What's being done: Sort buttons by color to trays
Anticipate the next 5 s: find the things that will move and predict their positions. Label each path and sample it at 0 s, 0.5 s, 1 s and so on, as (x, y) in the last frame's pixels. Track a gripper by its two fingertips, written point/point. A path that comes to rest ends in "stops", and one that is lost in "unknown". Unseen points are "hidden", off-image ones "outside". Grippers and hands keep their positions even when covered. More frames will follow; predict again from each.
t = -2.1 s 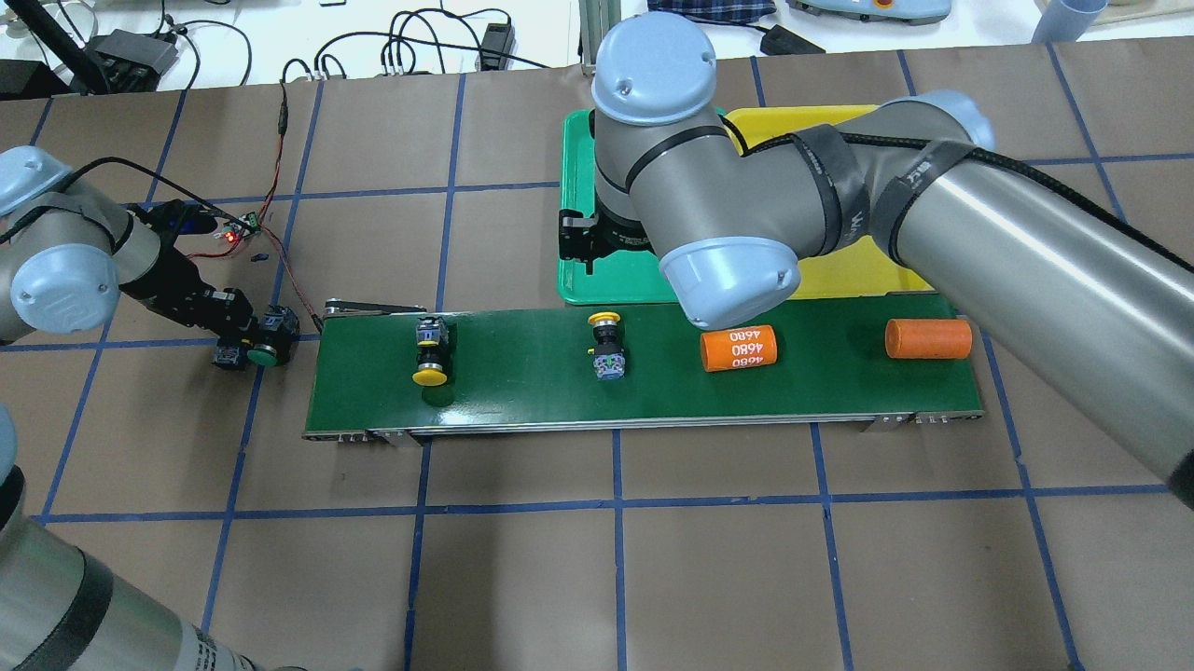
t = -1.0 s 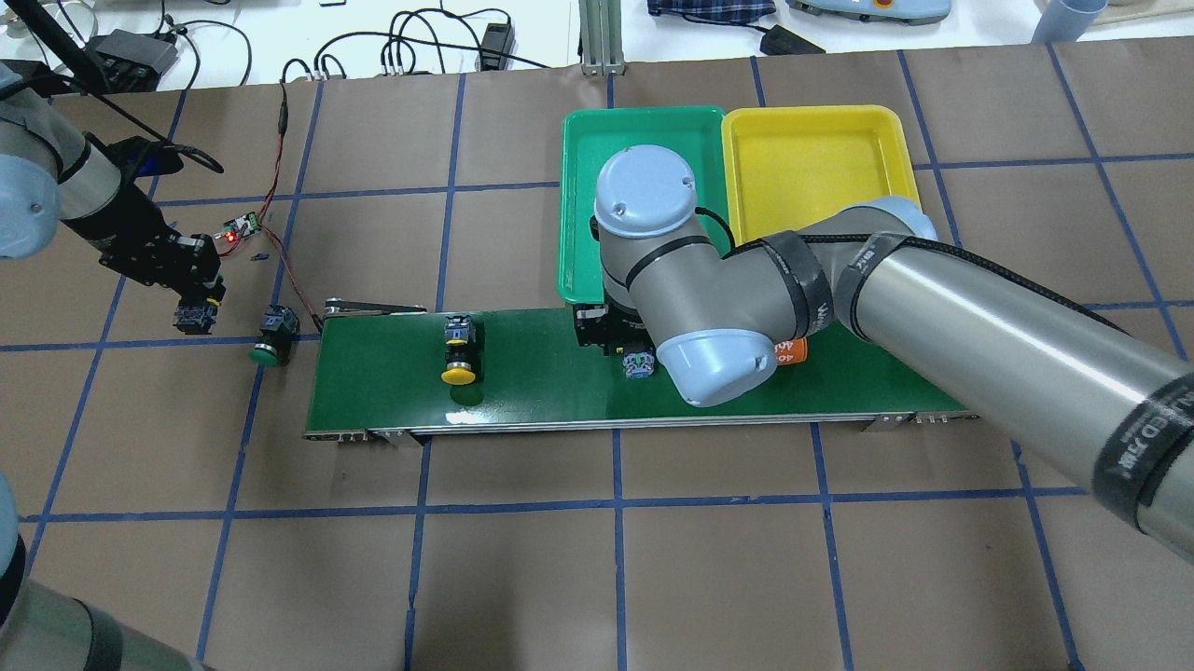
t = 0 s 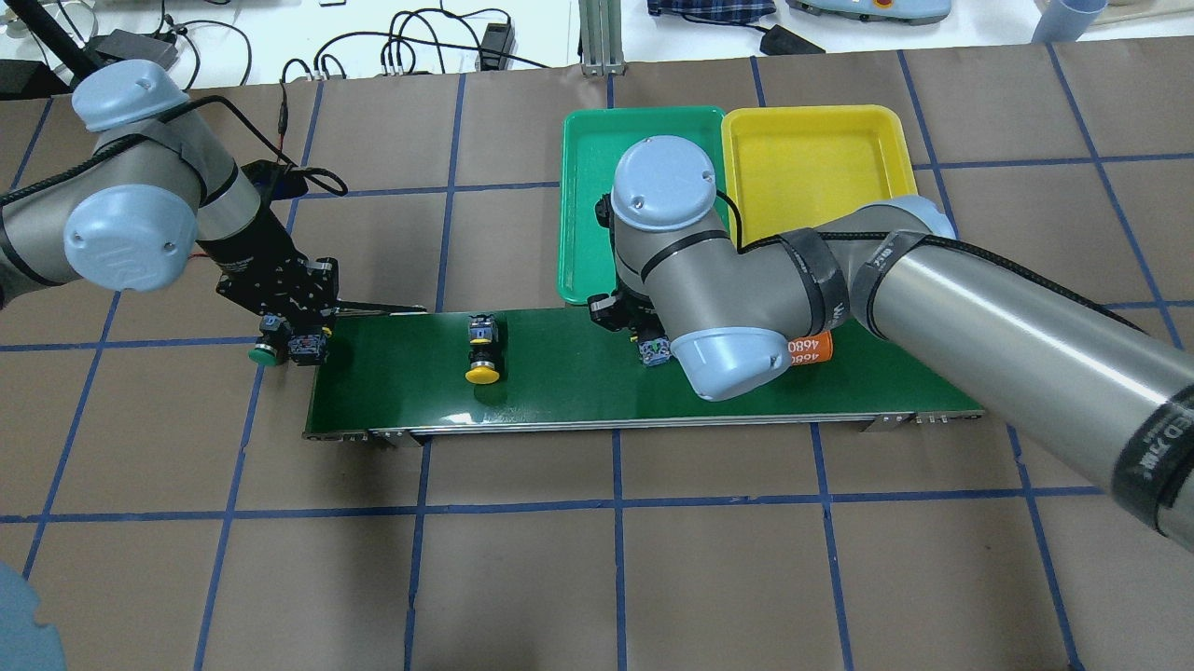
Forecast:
yellow push button: (647, 335) (690, 266) (774, 223) (805, 213) (811, 207) (795, 235) stops
yellow push button: (483, 350) (495, 350) (509, 349) (522, 349) (536, 349) (548, 347) (561, 347) (575, 347) (588, 347) (602, 346) (616, 345)
green push button: (310, 335) (325, 341) (345, 343) (359, 345) (372, 345) (385, 345) (399, 345) (411, 345) (425, 344) (438, 343) (451, 343)
green push button: (274, 335) (274, 335) (274, 335) (274, 335) (274, 335) (274, 335) (274, 335) (260, 333) (247, 324) (281, 326) (316, 337)
orange cylinder marked 4680: (795, 345) (805, 345) (820, 343) (834, 343) (847, 343) (861, 341) (876, 341) (890, 341) (904, 340) (918, 339) (933, 338)
robot's left gripper: (306, 327)/(330, 325) (321, 334)/(345, 333) (301, 327)/(362, 322) (240, 285)/(310, 280) (189, 290)/(255, 290) (221, 312)/(282, 311) (244, 326)/(297, 324) (258, 332)/(279, 331) (237, 321)/(259, 319) (274, 314)/(299, 310) (315, 337)/(339, 334)
robot's right gripper: (636, 329)/(660, 325) (674, 260)/(699, 254) (756, 223)/(780, 215) (789, 213)/(811, 205) (794, 208)/(815, 200) (786, 213)/(828, 196) (777, 210)/(839, 189) (763, 210)/(831, 193) (750, 211)/(821, 195) (736, 224)/(809, 211) (712, 254)/(785, 244)

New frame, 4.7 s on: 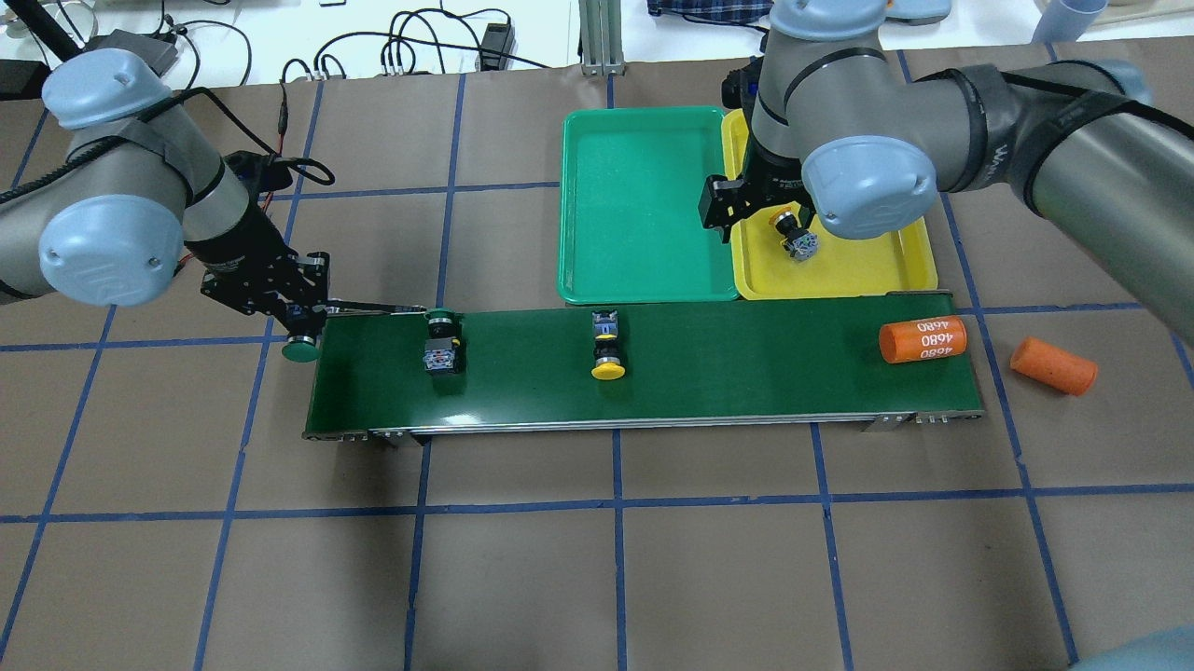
yellow push button: (606, 345) (620, 345) (634, 345) (648, 344) (661, 343) (674, 343) (688, 343) (702, 343) (717, 343) (737, 324) (765, 286)
green push button: (442, 343) (456, 343) (469, 342) (482, 341) (495, 341) (508, 341) (520, 341) (534, 340) (547, 340) (561, 339) (575, 338)
green push button: (302, 330) (323, 340) (341, 346) (356, 345) (369, 345) (381, 344) (395, 343) (409, 343) (422, 343) (436, 343) (450, 342)
orange cylinder marked 4680: (923, 339) (937, 338) (951, 337) (973, 345) (991, 335) (1001, 312) (1008, 318) (1012, 322) stops
plain orange cylinder: (1054, 365) (1054, 365) (1054, 365) (1054, 365) (1062, 359) (1074, 348) (1072, 348) (1067, 353) stops
robot's left gripper: (294, 324)/(319, 320) (318, 336)/(342, 333) (317, 338)/(358, 334) (273, 310)/(346, 304) (206, 280)/(294, 273) (169, 296)/(266, 288) (191, 306)/(286, 296) (234, 318)/(328, 316) (233, 325)/(327, 324) stops
robot's right gripper: (726, 236)/(800, 225) (710, 254)/(783, 245) (706, 250)/(778, 241) (701, 253)/(772, 244) (693, 255)/(764, 245) (689, 281)/(759, 273) (682, 291)/(756, 287) (686, 332)/(757, 330) (689, 339)/(753, 337) (712, 333)/(738, 331) (736, 307)/(761, 304)

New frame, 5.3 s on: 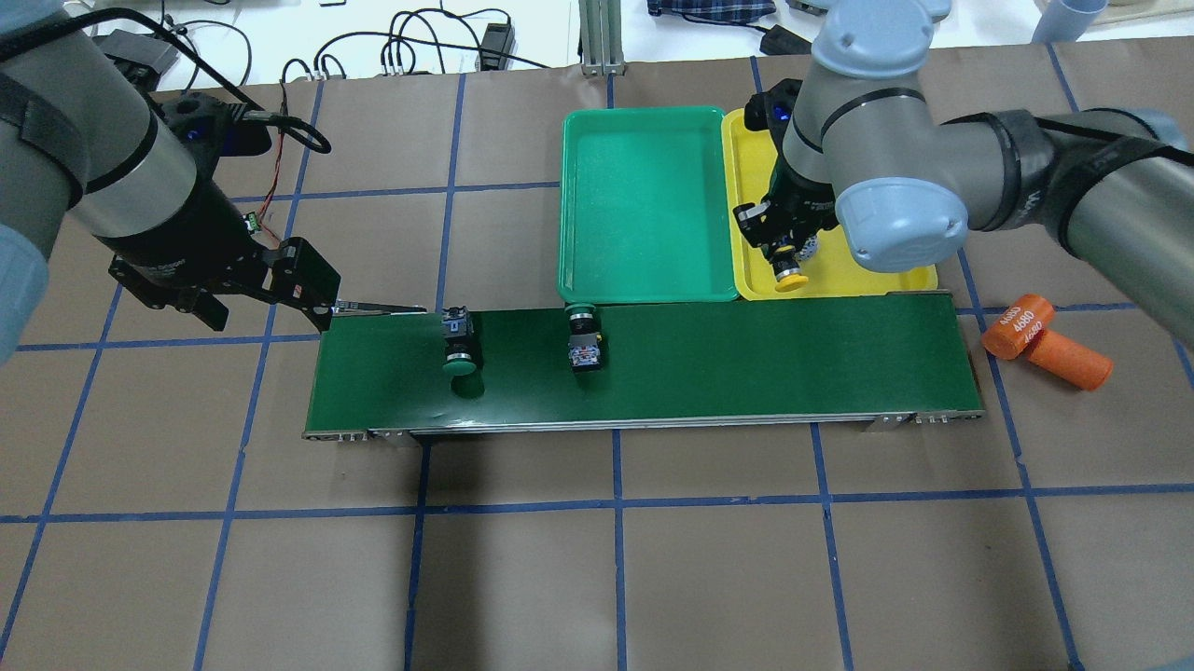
yellow push button: (784, 259) (831, 215) (845, 205) (841, 209) (838, 212) (838, 213) hidden hidden (838, 213) stops
green push button: (584, 337) (598, 337) (611, 337) (624, 337) (637, 337) (648, 337) (660, 336) (672, 335) (685, 334) (694, 334) (694, 314)
green push button: (459, 341) (473, 341) (485, 341) (498, 340) (510, 339) (522, 339) (533, 339) (545, 338) (558, 337) (572, 337) (583, 337)
robot's right gripper: (768, 252)/(793, 246) (824, 200)/(847, 192) (839, 191)/(861, 182) (831, 191)/(873, 172) (794, 187)/(861, 168) (702, 212)/(777, 201) (656, 274)/(729, 266) (659, 315)/(727, 307) (662, 332)/(723, 326) (668, 338)/(719, 332) (681, 328)/(711, 324)

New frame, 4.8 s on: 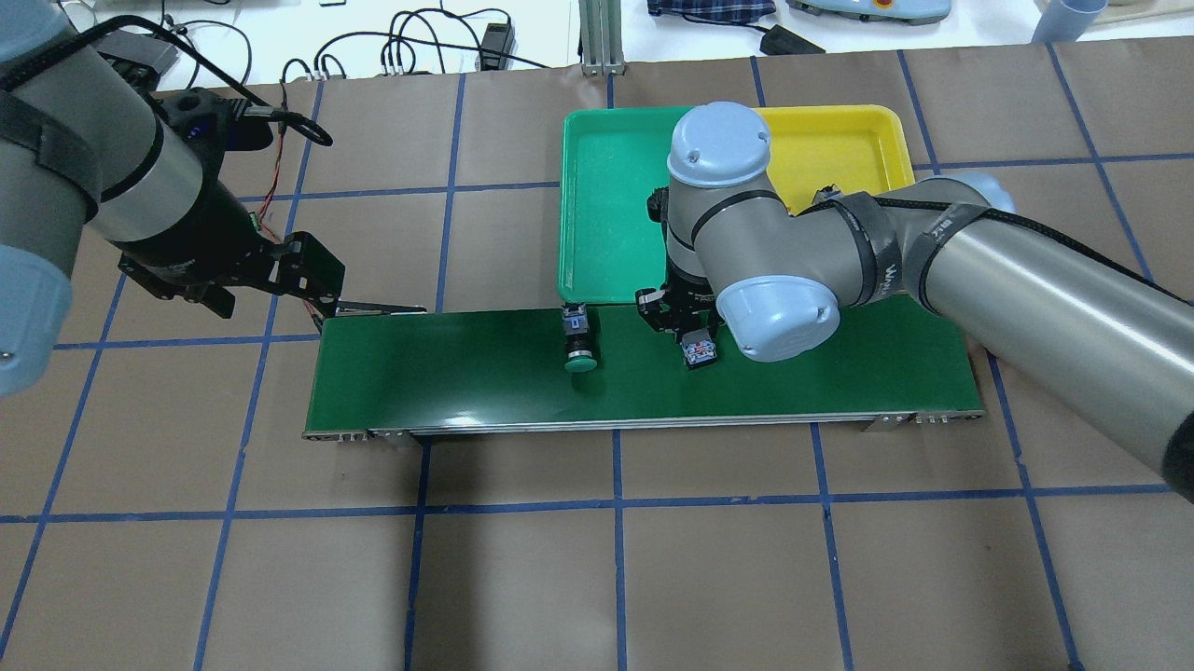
green push button: (694, 335) (694, 283) (684, 220) (673, 220) (662, 220) hidden (662, 220) (662, 220) (662, 220) (662, 220) hidden
green push button: (578, 337) (590, 337) (602, 335) (614, 335) (627, 335) (638, 334) (650, 334) (661, 334) (672, 334) (682, 334) (677, 302)
robot's right gripper: (678, 336)/(709, 332) (680, 288)/(711, 283) (670, 215)/(699, 208) (664, 196)/(691, 189) (646, 200)/(708, 188) (653, 223)/(723, 212) (658, 290)/(731, 283) (647, 317)/(718, 309) (645, 323)/(710, 315) (662, 317)/(688, 313) (660, 292)/(684, 288)

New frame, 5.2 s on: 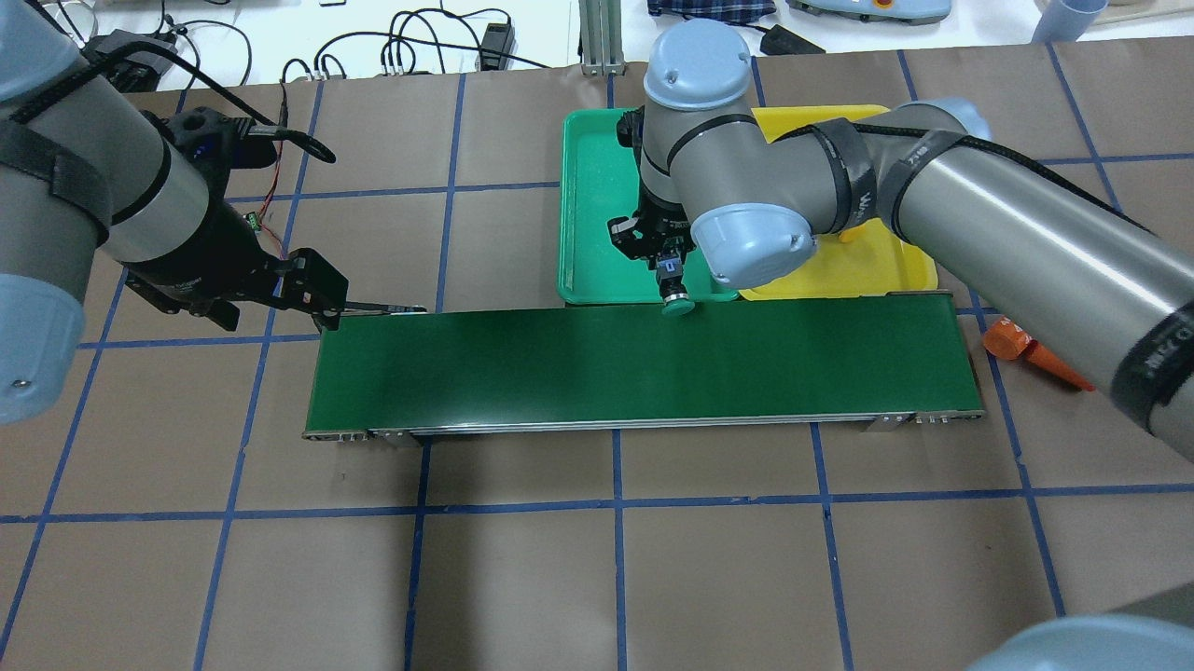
green push button: (672, 283) (651, 236) (638, 227) (635, 233) (634, 243) stops
robot's left gripper: (240, 322)/(332, 321) (239, 322)/(331, 322) (238, 323)/(330, 323) (239, 324)/(332, 324) (235, 328)/(328, 331) (231, 319)/(324, 324) (246, 302)/(337, 306) (269, 273)/(360, 277) (273, 271)/(364, 275) (266, 282)/(359, 287) (262, 296)/(356, 301)
robot's right gripper: (652, 265)/(677, 261) (632, 217)/(656, 213) (621, 207)/(643, 203) (618, 231)/(643, 227) (608, 211)/(669, 202) (618, 184)/(686, 173) (641, 168)/(716, 154) (686, 150)/(769, 132) (696, 152)/(783, 134) (701, 178)/(788, 160) (721, 175)/(814, 158)

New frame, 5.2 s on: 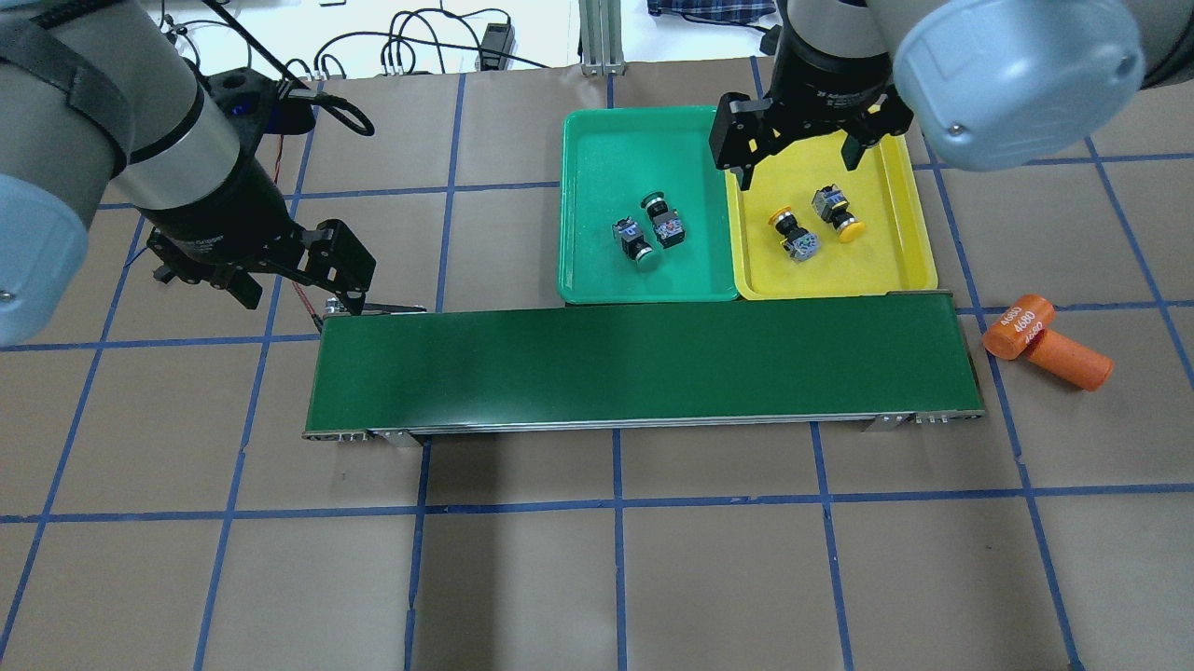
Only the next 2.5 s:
robot's right gripper: (743, 181)/(839, 164) (771, 215)/(874, 202) (774, 233)/(878, 218) stops

